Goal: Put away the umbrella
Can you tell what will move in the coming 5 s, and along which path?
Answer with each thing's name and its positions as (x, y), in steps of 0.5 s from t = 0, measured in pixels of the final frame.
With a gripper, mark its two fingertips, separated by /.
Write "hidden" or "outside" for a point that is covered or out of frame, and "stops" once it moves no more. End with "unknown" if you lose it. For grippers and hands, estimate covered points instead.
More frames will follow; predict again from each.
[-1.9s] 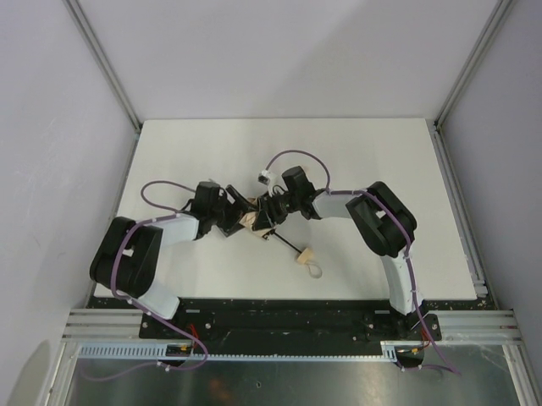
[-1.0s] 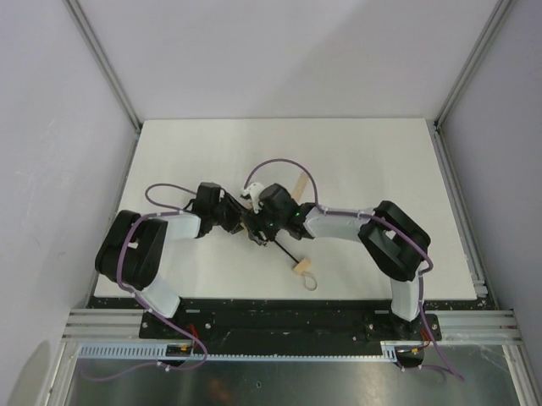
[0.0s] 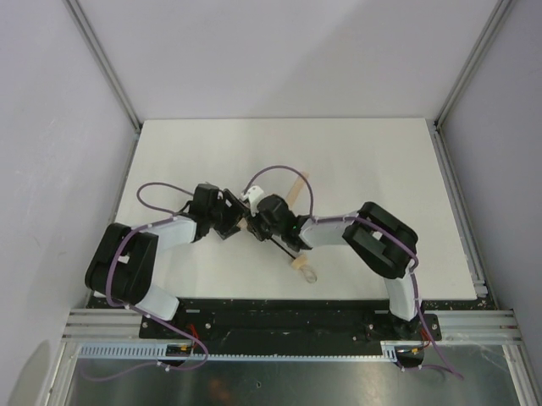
robot's right gripper: (251, 229)/(256, 224) (248, 231)/(252, 227) (249, 231)/(258, 226) (252, 233)/(270, 219) (251, 230)/(260, 221) (249, 226)/(254, 221) (251, 227)/(254, 225) (250, 228)/(262, 223) (248, 237)/(267, 220) (253, 230)/(262, 222) (252, 227)/(259, 222)

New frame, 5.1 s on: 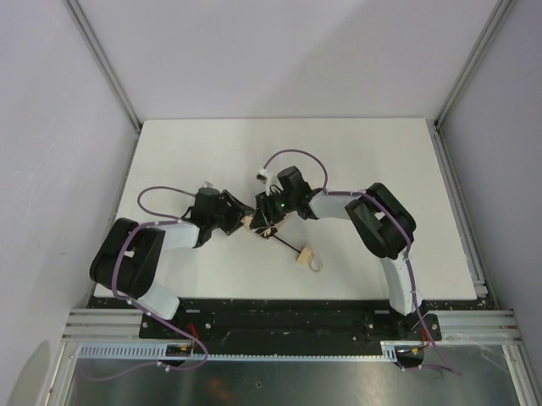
robot's left gripper: (244, 223)/(253, 212) (250, 221)/(254, 216) (251, 224)/(257, 218) (249, 223)/(255, 216) (248, 225)/(259, 214) (254, 221)/(258, 217) (254, 225)/(259, 219) (254, 225)/(258, 220) (255, 227)/(260, 221) (256, 227)/(261, 221) (252, 227)/(262, 215)
robot's right gripper: (252, 226)/(259, 223) (254, 226)/(261, 225) (249, 237)/(270, 223) (258, 230)/(264, 225) (258, 228)/(263, 226) (259, 226)/(263, 227) (258, 220)/(279, 210) (258, 222)/(276, 209) (251, 241)/(268, 226) (261, 232)/(266, 228) (259, 228)/(262, 226)

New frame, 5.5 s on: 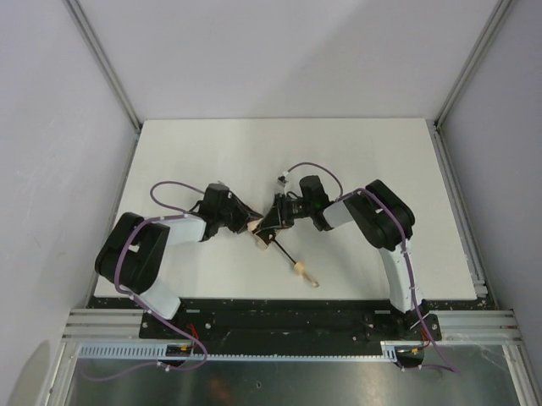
black and beige folding umbrella: (267, 233) (267, 235) (266, 236) (268, 234) (270, 233) (272, 234) (272, 236) (272, 237) (272, 233) (271, 228) (278, 187)
robot's left gripper: (256, 223)/(260, 219) (256, 226)/(262, 220) (257, 228)/(262, 221) (254, 228)/(262, 219) (253, 231)/(266, 218) (255, 230)/(265, 219) (259, 233)/(270, 219) (263, 234)/(270, 224) (263, 220)/(269, 210) (259, 217)/(265, 207) (265, 168)/(267, 159)
robot's right gripper: (258, 228)/(261, 229) (257, 225)/(270, 221) (253, 237)/(268, 225) (258, 232)/(264, 228) (260, 232)/(265, 230) (258, 232)/(262, 232) (261, 232)/(264, 233) (258, 238)/(261, 238) (258, 227)/(263, 224) (269, 208)/(283, 205) (307, 180)/(317, 196)

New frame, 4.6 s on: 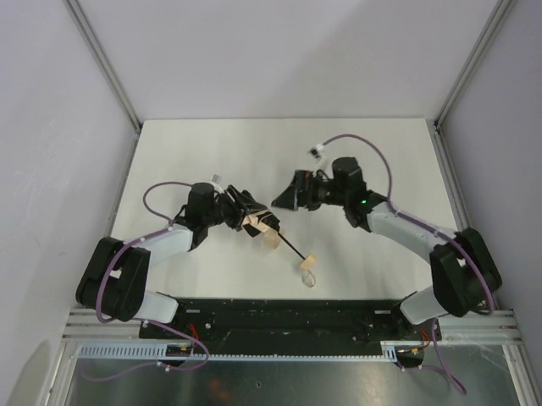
black and beige folding umbrella: (271, 228) (279, 182) (280, 160) (280, 160) (280, 146) (279, 145) (285, 149) (297, 199) (291, 214) (280, 219) (256, 232)
robot's left gripper: (259, 216)/(264, 206) (266, 164)/(266, 155) (265, 139)/(263, 131) (266, 138)/(262, 129) (265, 124)/(262, 115) (264, 123)/(260, 114) (271, 127)/(267, 119) (296, 180)/(294, 169) (283, 201)/(288, 190) (270, 209)/(276, 197) (259, 226)/(265, 214)
robot's right gripper: (273, 202)/(289, 202) (307, 183)/(316, 201) (289, 189)/(288, 212) (272, 196)/(270, 217) (279, 194)/(277, 213) (277, 191)/(274, 210) (276, 194)/(276, 195) (282, 163)/(282, 163) (287, 169)/(287, 169) (275, 184)/(275, 184) (257, 214)/(257, 214)

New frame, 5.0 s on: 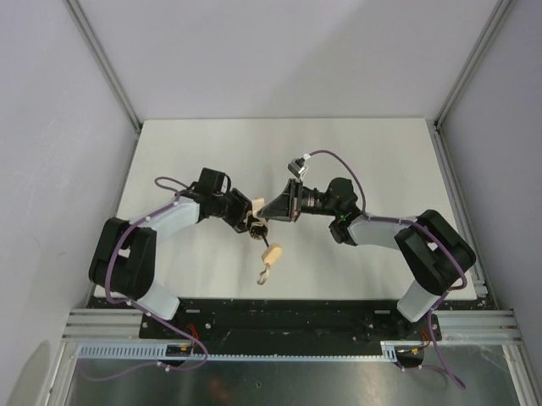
black and beige folding umbrella: (257, 231) (255, 244) (253, 254) (256, 250) (260, 242) (266, 230) (268, 227) (261, 237) (254, 247) (252, 252) (252, 253)
robot's left gripper: (259, 226)/(266, 213) (250, 237)/(260, 227) (245, 243)/(257, 235) (246, 242)/(258, 235) (254, 217)/(265, 209) (259, 211)/(268, 202) (258, 207)/(266, 198) (255, 224)/(264, 213) (246, 236)/(256, 227) (243, 240)/(254, 231) (242, 237)/(253, 229)
robot's right gripper: (257, 213)/(257, 213) (247, 225)/(247, 225) (243, 242)/(243, 242) (247, 240)/(247, 240) (273, 229)/(273, 229) (260, 192)/(260, 192) (269, 180)/(269, 180) (258, 206)/(258, 206) (238, 226)/(238, 226) (238, 243)/(238, 243) (238, 247)/(238, 247)

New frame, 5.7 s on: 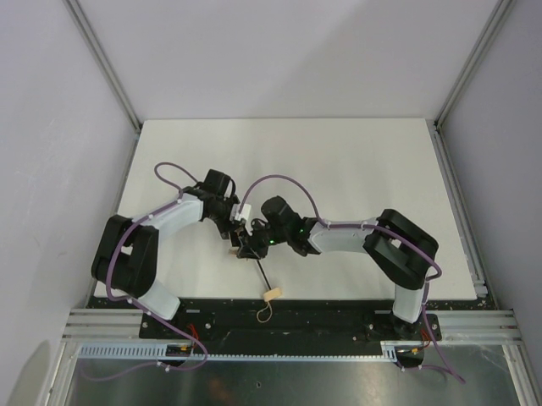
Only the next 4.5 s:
black and beige folding umbrella: (252, 254) (252, 252) (256, 247) (255, 248) (257, 243) (265, 197) (264, 150) (262, 137) (262, 133) (263, 133)
robot's left gripper: (241, 236)/(253, 228) (241, 236)/(252, 228) (243, 231)/(253, 223) (244, 235)/(254, 226) (244, 230)/(255, 222) (253, 187)/(260, 178) (253, 124)/(248, 115) (246, 108)/(238, 101) (244, 102)/(236, 96) (248, 101)/(238, 95)
robot's right gripper: (238, 255)/(238, 251) (236, 254)/(237, 251) (240, 241)/(240, 241) (240, 240)/(243, 236) (243, 225)/(252, 221) (282, 210)/(293, 219) (278, 178)/(275, 195) (265, 170)/(254, 193) (254, 173)/(247, 198) (244, 170)/(242, 174)

